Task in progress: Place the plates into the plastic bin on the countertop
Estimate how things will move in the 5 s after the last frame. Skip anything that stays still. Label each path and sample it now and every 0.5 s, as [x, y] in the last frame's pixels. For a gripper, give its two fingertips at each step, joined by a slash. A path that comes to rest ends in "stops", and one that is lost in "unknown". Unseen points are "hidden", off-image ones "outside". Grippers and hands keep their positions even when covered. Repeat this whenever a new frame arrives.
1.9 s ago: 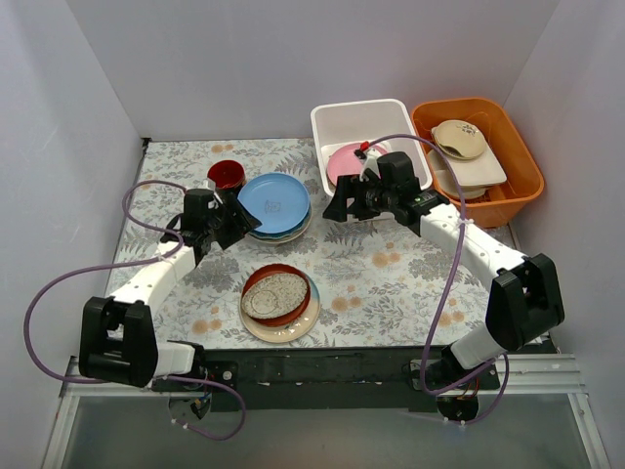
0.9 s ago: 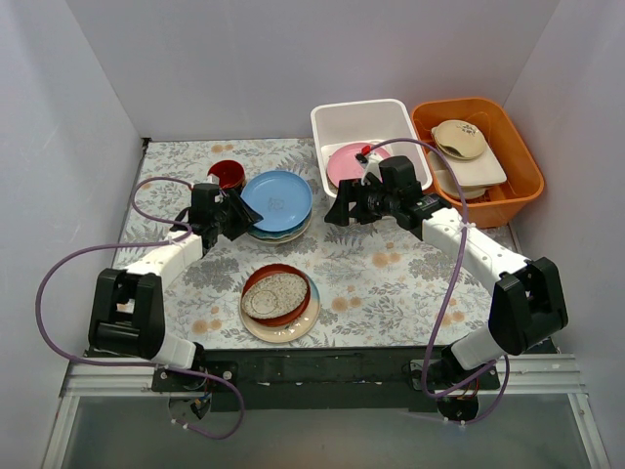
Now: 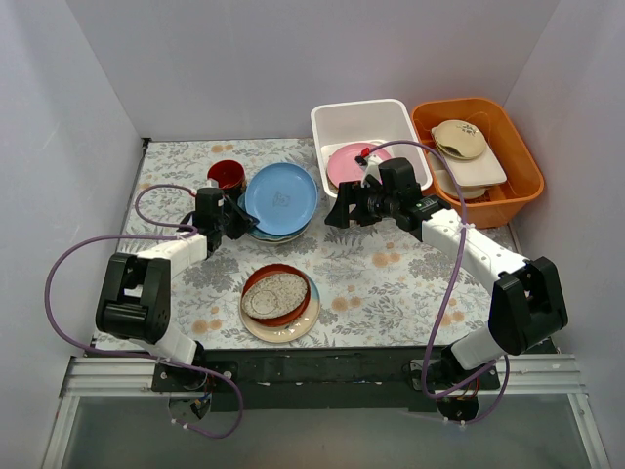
light blue plate: [281, 199] [280, 199] [277, 195] [285, 205] [302, 216] [310, 223] [308, 224] [305, 227] [304, 229] [302, 223] [300, 205]
robot's left gripper: [255, 222]/[256, 221] [253, 222]/[255, 220] [248, 216]/[249, 215] [253, 224]/[255, 223] [276, 235]/[277, 235] [277, 237]/[279, 237] [276, 238]/[277, 237] [269, 238]/[289, 229] [263, 235]/[289, 223] [251, 237]/[280, 226] [254, 229]/[282, 222]
robot's right gripper: [326, 220]/[347, 216] [327, 223]/[348, 219] [327, 224]/[348, 220] [324, 224]/[345, 220] [321, 226]/[342, 222] [327, 227]/[337, 225] [333, 225]/[334, 225] [329, 227]/[330, 227] [328, 228]/[329, 228] [328, 227]/[330, 227] [325, 203]/[327, 203]

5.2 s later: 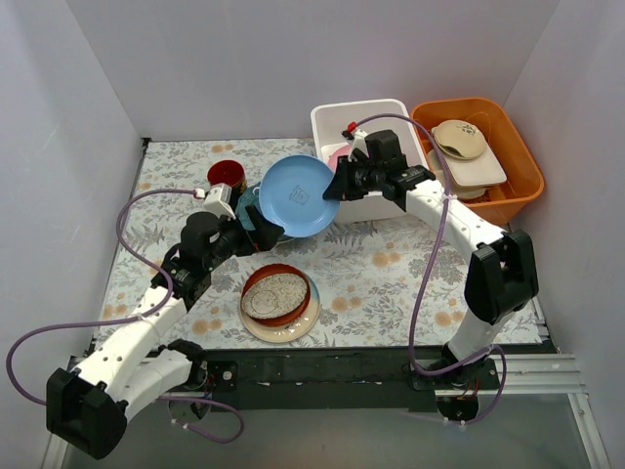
light blue plate: [300, 195] [309, 169] [337, 143] [346, 135] [357, 140] [360, 152] [360, 163] stops
robot's left gripper: [255, 233]/[283, 228] [256, 235]/[284, 233] [259, 235]/[286, 234] [260, 235]/[287, 234] [259, 237]/[286, 236] [259, 238]/[286, 236] [260, 239]/[287, 237] [260, 241]/[287, 239] [258, 242]/[286, 238] [255, 251]/[283, 242] [254, 247]/[280, 235]
robot's right gripper: [325, 195]/[327, 195] [333, 171]/[335, 171] [362, 149]/[364, 149] [372, 142]/[374, 142] [381, 145]/[382, 145] [382, 160]/[383, 160] [381, 171]/[382, 171] [382, 164]/[398, 169] [387, 148]/[405, 152] [368, 167]/[386, 169] [347, 185]/[364, 184]

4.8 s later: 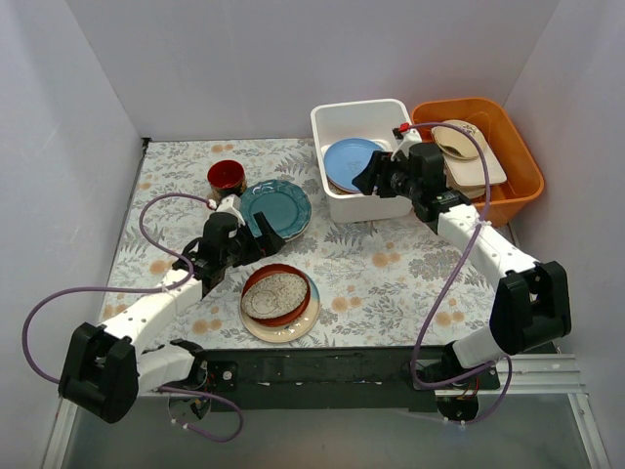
robot's left gripper: [255, 251]/[283, 240] [253, 240]/[273, 226] [253, 241]/[268, 226] [248, 242]/[259, 229] [246, 236]/[254, 224] [247, 235]/[255, 224] [251, 233]/[257, 222] [251, 228]/[255, 219] [247, 223]/[248, 222] stops
robot's right gripper: [353, 181]/[371, 180] [342, 191]/[359, 189] [341, 195]/[357, 192] [341, 195]/[358, 193] [342, 195]/[358, 193] [342, 197]/[359, 194] [342, 197]/[359, 195] [343, 200]/[360, 197] [343, 200]/[360, 198] [343, 205]/[359, 203] [336, 216]/[356, 211]

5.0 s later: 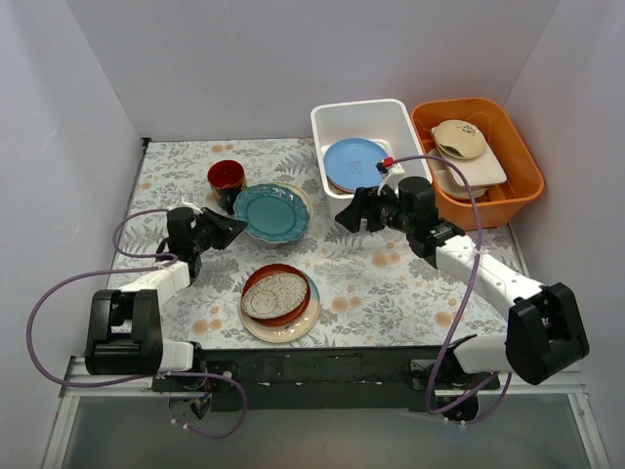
teal scalloped plate: [271, 213] [275, 223] [279, 229] [285, 233] [289, 235] [292, 237] [294, 239] [294, 245] [295, 247] [300, 235] [308, 213]
robot's left gripper: [245, 224]/[245, 222] [245, 230]/[246, 229] [247, 236]/[248, 235] [252, 237]/[253, 236] [258, 239]/[259, 238] [259, 238]/[259, 238] [258, 240]/[260, 239] [259, 248]/[270, 239] stops
robot's right gripper: [335, 217]/[356, 212] [321, 239]/[339, 235] [316, 249]/[331, 248] [313, 247]/[328, 246] [313, 248]/[328, 248] [319, 246]/[319, 246] [319, 247]/[319, 247] [320, 252]/[320, 252] [322, 253]/[322, 253] [326, 243]/[326, 243] [332, 219]/[332, 219]

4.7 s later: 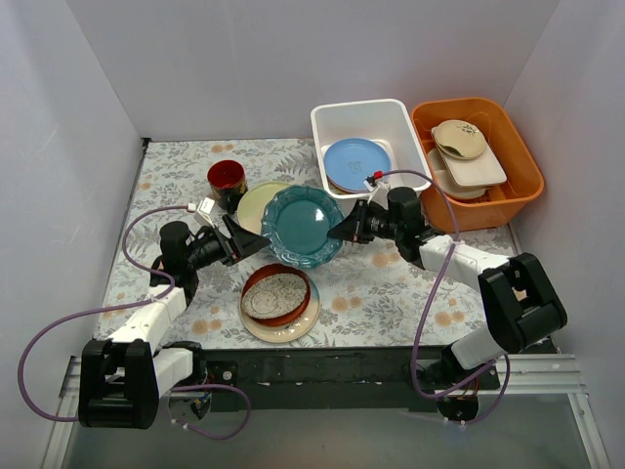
teal scalloped plate: [303, 227] [312, 200] [321, 175] [330, 157] [343, 140] [356, 133] [365, 133] [363, 144] [361, 153] [360, 159] [361, 163]
robot's right gripper: [329, 233]/[329, 233] [336, 208]/[337, 208] [346, 185]/[346, 185] [354, 169]/[354, 169] [366, 153]/[366, 153] [380, 148]/[380, 148] [385, 148]/[385, 148] [385, 159]/[385, 159] [382, 163]/[382, 163] [381, 164]/[383, 165] [377, 162]/[386, 168]

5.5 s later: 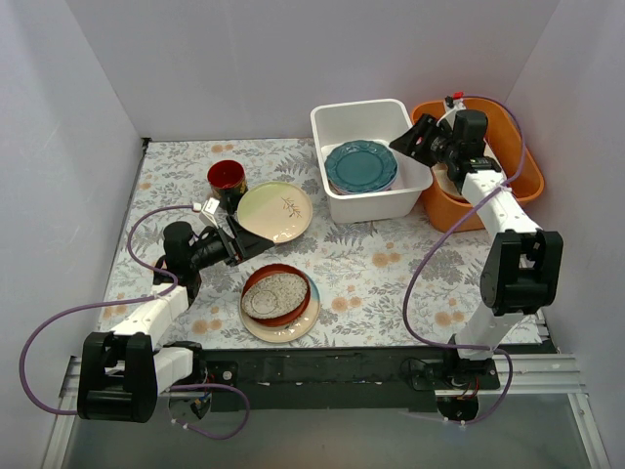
cream and green plate with sprig: [274, 212] [274, 212] [274, 212] [274, 212] [274, 212] [275, 212] [277, 211] [277, 212] [277, 218] [278, 223] [278, 225]
robot's left gripper: [263, 249]/[274, 242] [260, 252]/[273, 243] [254, 260]/[270, 246] [253, 260]/[266, 246] [254, 252]/[264, 237] [259, 241]/[264, 233] [261, 238]/[265, 232] [262, 238]/[265, 232] [262, 242]/[264, 238] [264, 246]/[266, 242] [265, 247]/[266, 243]
robot's right gripper: [391, 144]/[404, 151] [393, 137]/[407, 143] [361, 164]/[375, 167] [340, 191]/[353, 192] [339, 196]/[352, 197] [338, 200]/[351, 201] [338, 201]/[351, 202] [338, 202]/[351, 203] [333, 215]/[346, 215] [323, 247]/[337, 250] [313, 246]/[325, 253]

